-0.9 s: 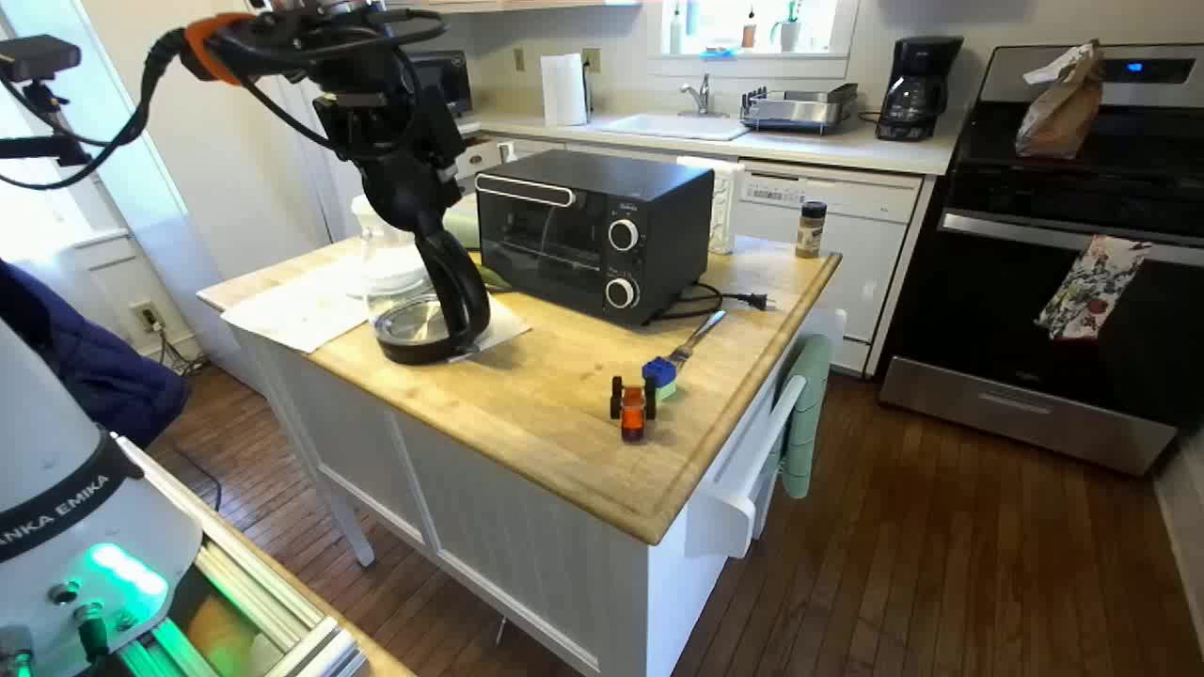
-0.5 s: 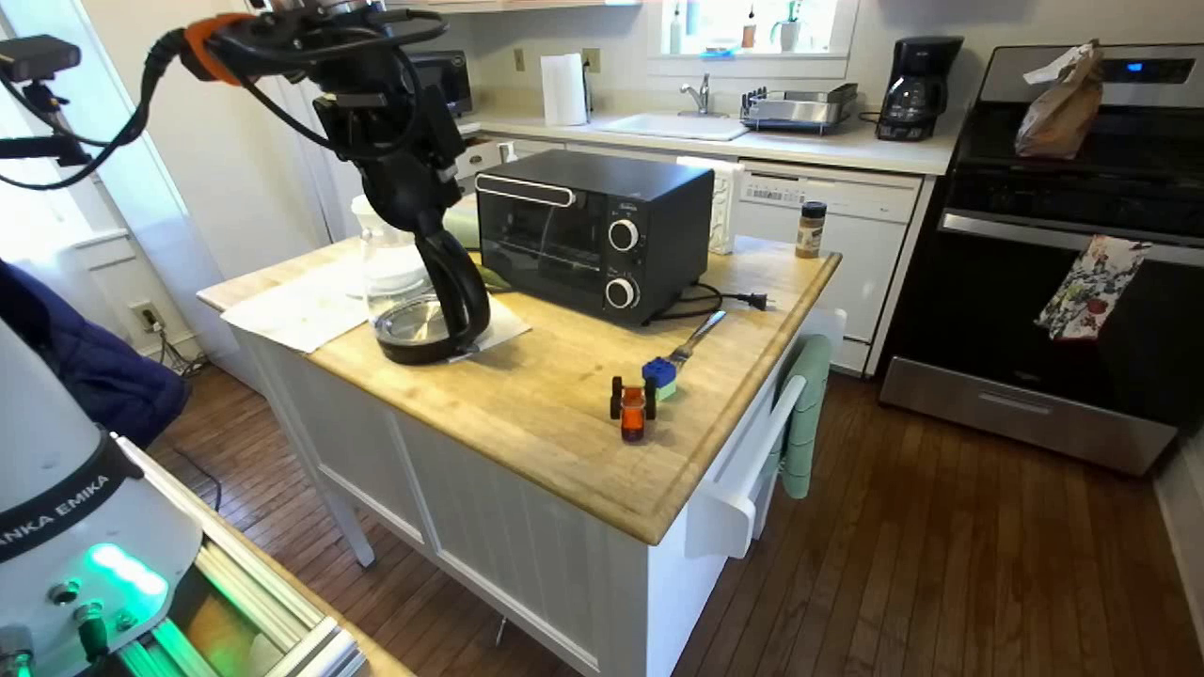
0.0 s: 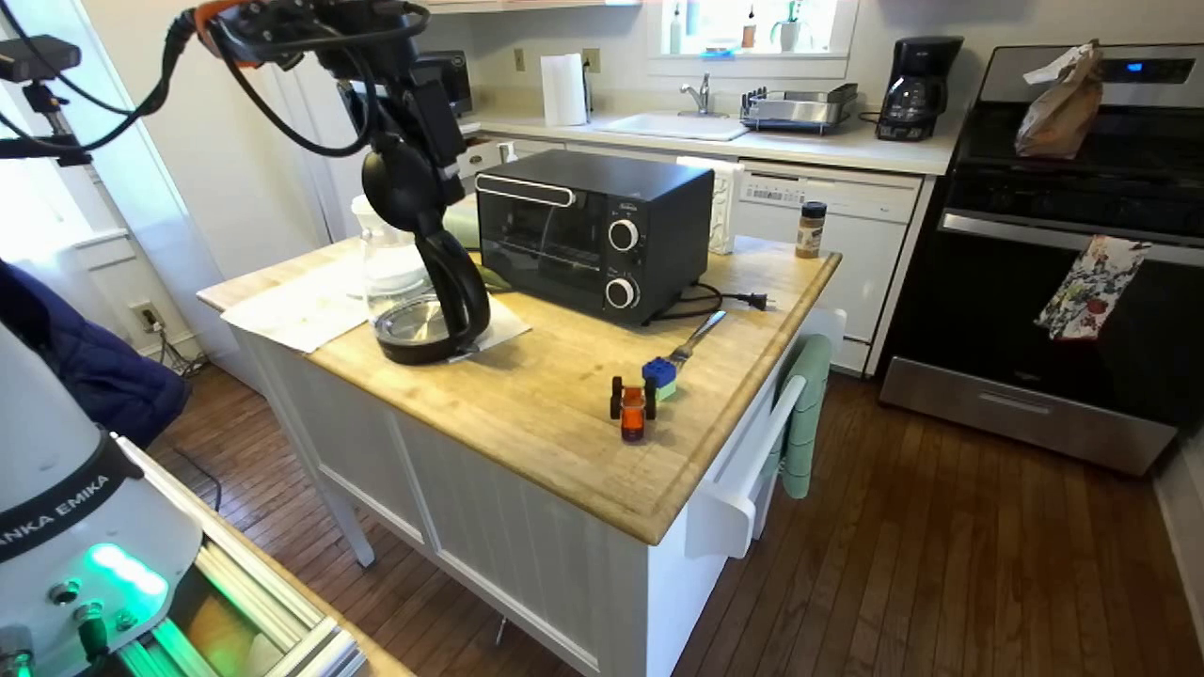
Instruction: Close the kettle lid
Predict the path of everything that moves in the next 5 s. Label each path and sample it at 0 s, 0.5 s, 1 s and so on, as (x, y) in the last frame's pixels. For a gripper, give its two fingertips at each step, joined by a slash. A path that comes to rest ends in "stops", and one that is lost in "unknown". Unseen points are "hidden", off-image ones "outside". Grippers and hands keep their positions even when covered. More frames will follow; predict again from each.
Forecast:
black kettle lid: (401, 188) (401, 188) (401, 188) (401, 188) (402, 188) (403, 188) (401, 188) (395, 197) (395, 207) (395, 214) (396, 218)
gripper: (456, 201)/(411, 187) (437, 197)/(416, 170) (429, 194)/(418, 164) (413, 194)/(404, 155) (401, 178)/(395, 142) (393, 160)/(391, 149) (386, 155)/(386, 154) (378, 169)/(378, 169) (374, 181)/(374, 180) (369, 196)/(369, 196) (375, 215)/(374, 215)

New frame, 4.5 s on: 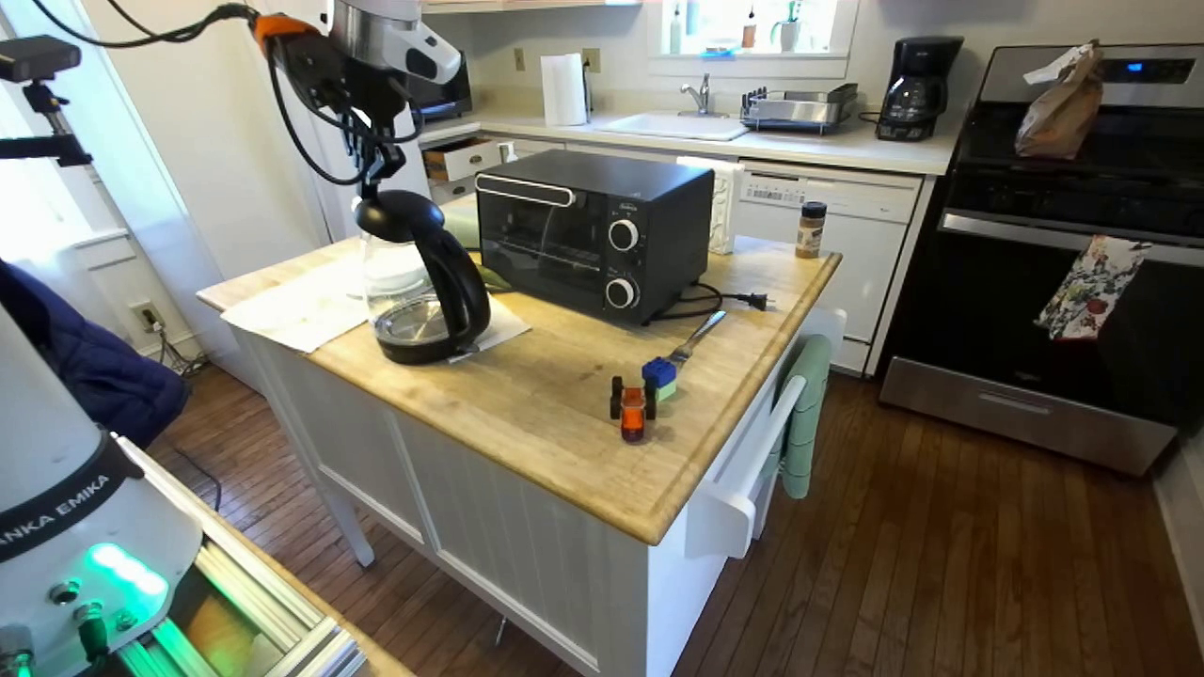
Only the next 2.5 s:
gripper: (369, 197)/(369, 197) (375, 216)/(375, 215) (376, 216)/(375, 215) (392, 193)/(370, 179) (423, 142)/(373, 133) (423, 110)/(371, 104)

